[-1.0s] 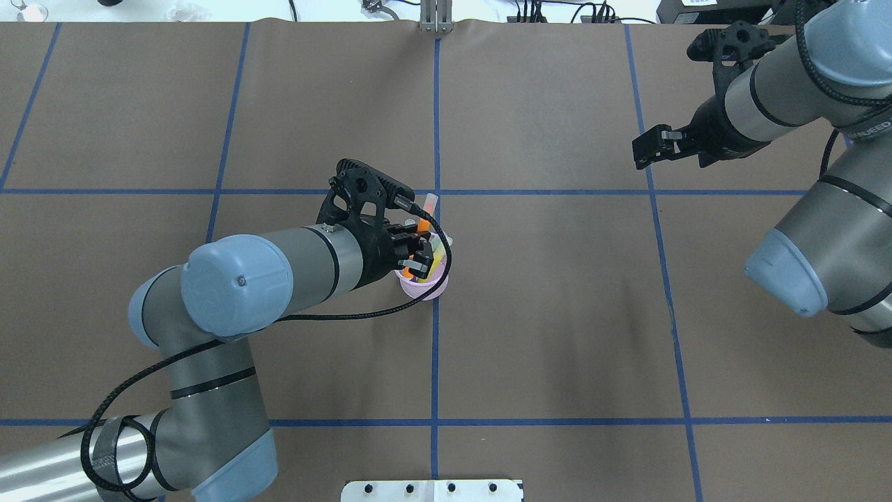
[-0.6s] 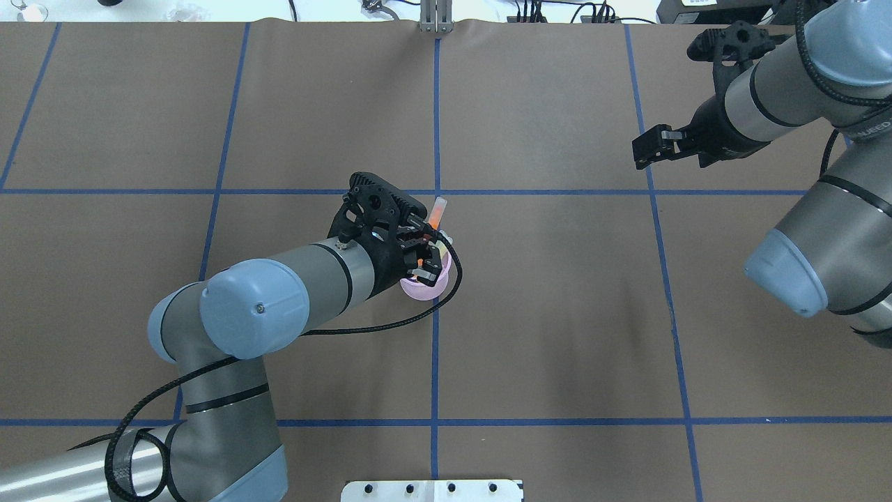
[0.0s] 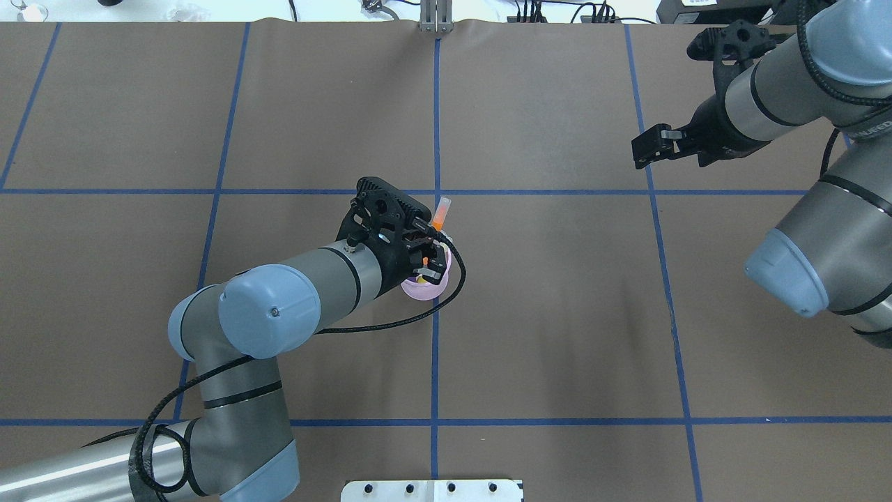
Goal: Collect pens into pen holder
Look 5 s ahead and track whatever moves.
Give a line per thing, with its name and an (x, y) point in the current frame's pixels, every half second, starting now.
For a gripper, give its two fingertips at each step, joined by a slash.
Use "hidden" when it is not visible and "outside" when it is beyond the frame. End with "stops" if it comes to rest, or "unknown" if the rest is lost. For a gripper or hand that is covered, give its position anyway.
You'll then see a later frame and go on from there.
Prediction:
orange highlighter: (431, 238) (424, 249) (418, 259) stops
robot's left gripper: (429, 230)/(438, 236) (418, 222)/(450, 242) (325, 198)/(370, 220) (172, 152)/(216, 164) (4, 120)/(56, 136) outside outside outside outside outside outside
robot's right gripper: (638, 164)/(697, 161) (641, 163)/(699, 161) (679, 158)/(737, 154) (793, 149)/(851, 140) outside outside outside outside outside outside outside

